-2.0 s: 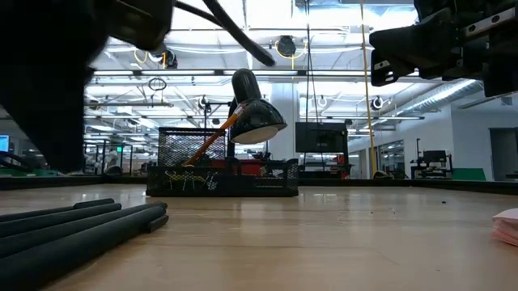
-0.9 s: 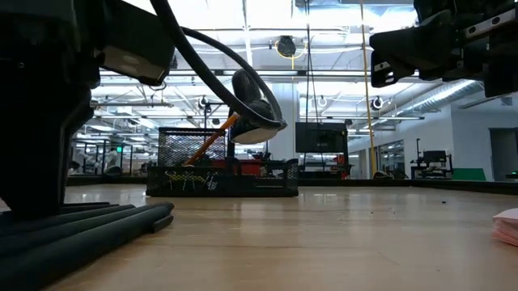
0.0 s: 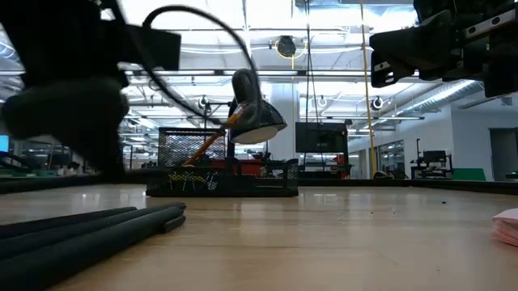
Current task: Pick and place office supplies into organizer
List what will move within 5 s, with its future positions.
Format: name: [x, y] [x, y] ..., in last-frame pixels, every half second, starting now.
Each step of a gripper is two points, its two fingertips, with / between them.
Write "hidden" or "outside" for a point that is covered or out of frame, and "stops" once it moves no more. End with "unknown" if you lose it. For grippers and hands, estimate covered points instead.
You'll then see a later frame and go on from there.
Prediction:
black pen: [79, 179] [156, 69] [205, 58] [210, 91] [212, 123] [217, 135] [219, 141] [215, 144] [209, 145] stops
robot's left gripper: [121, 177]/[121, 178] [190, 42]/[191, 42] [224, 33]/[224, 33] [221, 81]/[221, 81] [226, 109]/[226, 109] [226, 117]/[227, 117] [226, 117]/[227, 116] [241, 96]/[243, 96] [249, 57]/[250, 55] [190, 81]/[186, 72] [48, 123]/[6, 100]

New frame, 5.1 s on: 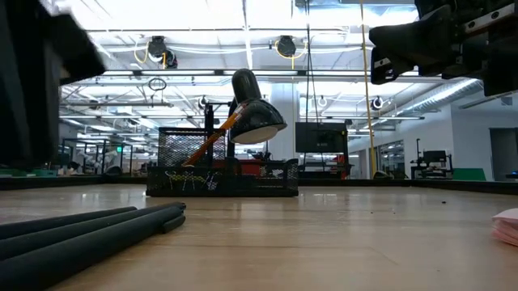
black pen: [60, 221] [60, 221] [60, 221] [60, 222] [62, 222] [63, 222] [69, 151] [99, 89] [169, 61] [218, 62] [227, 61]
black pen: [79, 229] [79, 229] [79, 229] [80, 229] [84, 230] [87, 231] [92, 234] stops
black pen: [88, 246] [88, 246] [88, 246] [89, 246] [92, 247] [96, 248] [100, 249] stops
robot's left gripper: [50, 164]/[22, 158] [105, 103]/[106, 89] [33, 182]/[40, 175] [60, 192]/[68, 191] [59, 220]/[67, 222] [40, 278]/[40, 289] [55, 247]/[55, 248] [147, 54]/[148, 54] [185, 63]/[186, 63] [232, 55]/[232, 55] [240, 38]/[240, 37]
robot's right gripper: [370, 32]/[370, 32] [370, 32]/[370, 32] [371, 42]/[371, 42] [371, 43]/[371, 43] [371, 45]/[371, 45] [371, 46]/[371, 46] [372, 47]/[372, 47] [372, 51]/[372, 51] [372, 50]/[372, 50] [373, 55]/[373, 55] [374, 64]/[374, 64]

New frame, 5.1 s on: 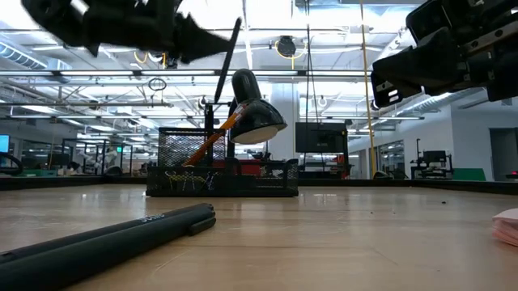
black pen: [228, 61] [208, 92] [199, 118] [193, 130] [191, 135] [192, 137] [202, 141] [201, 150] stops
robot's left gripper: [234, 44]/[234, 44] [215, 74]/[215, 74] [211, 100]/[211, 100] [207, 114]/[207, 113] [203, 122]/[204, 122] [204, 125]/[205, 125] [212, 134]/[213, 133] [212, 128]/[214, 126] [215, 84]/[216, 82] [200, 143]/[204, 136] [201, 173]/[204, 172]
robot's right gripper: [374, 64]/[374, 64] [373, 61]/[373, 61] [373, 60]/[373, 61] [373, 60]/[373, 60] [373, 60]/[373, 60] [372, 55]/[372, 55] [371, 51]/[371, 51] [372, 51]/[372, 51] [372, 51]/[372, 51] [372, 49]/[372, 49] [372, 44]/[372, 44]

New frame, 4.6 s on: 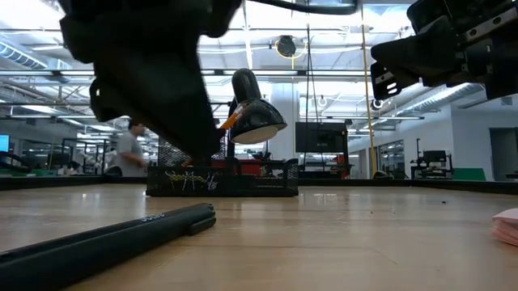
black pen: hidden hidden hidden [207, 145] [207, 145] [207, 145] [207, 145] [205, 146] [201, 147] [187, 154] [187, 154]
black pen: [96, 236] [96, 236] [96, 236] [105, 224] [105, 217] [141, 202] [213, 123] [237, 48] [224, 77] [221, 95] [224, 112]
black pen: [102, 250] [102, 250] [102, 250] [121, 251] stops
robot's left gripper: [207, 156]/[211, 151] [202, 176]/[208, 173] [195, 195]/[204, 192] [194, 234]/[204, 234] [159, 251]/[154, 258] [190, 249]/[189, 251] [268, 105]/[268, 105] [272, 6]/[273, 6] [246, 57]/[246, 57] [242, 73]/[242, 72] [251, 88]/[251, 87]

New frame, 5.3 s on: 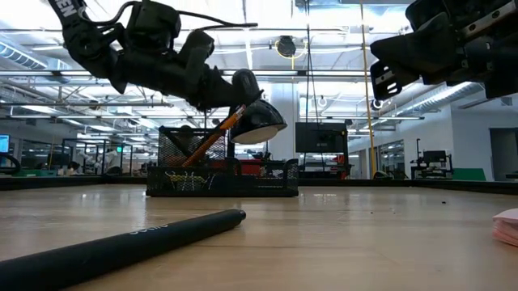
black pen: [229, 121] [205, 103] [205, 118] [205, 128] [205, 128] [202, 134] [198, 143] stops
robot's left gripper: [253, 98]/[253, 98] [224, 82]/[224, 81] [224, 93]/[224, 93] [225, 109]/[225, 108] [225, 110]/[225, 108] [224, 114]/[224, 112] [228, 81]/[229, 75] [197, 79]/[199, 78] [203, 70]/[203, 70] [190, 123]/[193, 121] [189, 167]/[217, 149]
robot's right gripper: [372, 45]/[372, 45] [376, 43]/[376, 43] [374, 37]/[374, 37] stops

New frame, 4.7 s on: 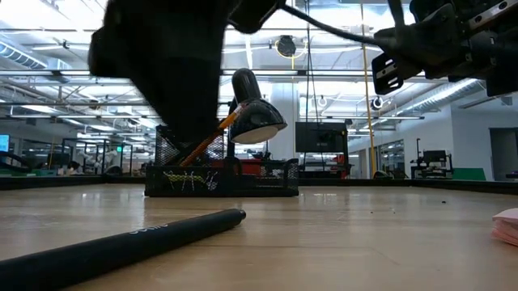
black pen: [120, 251] [121, 242] [123, 233] [141, 166] [164, 84] [187, 2] [197, 61] [204, 114] [202, 130] [198, 136] [198, 143]
robot's left gripper: [191, 141]/[202, 132] [189, 200]/[221, 192] [146, 274]/[152, 287] [187, 250]/[186, 253] [236, 30]/[236, 29] outside [212, 53]/[212, 53] [216, 102]/[216, 102] [209, 128]/[209, 127] [209, 127]/[209, 126] [222, 94]/[224, 89]

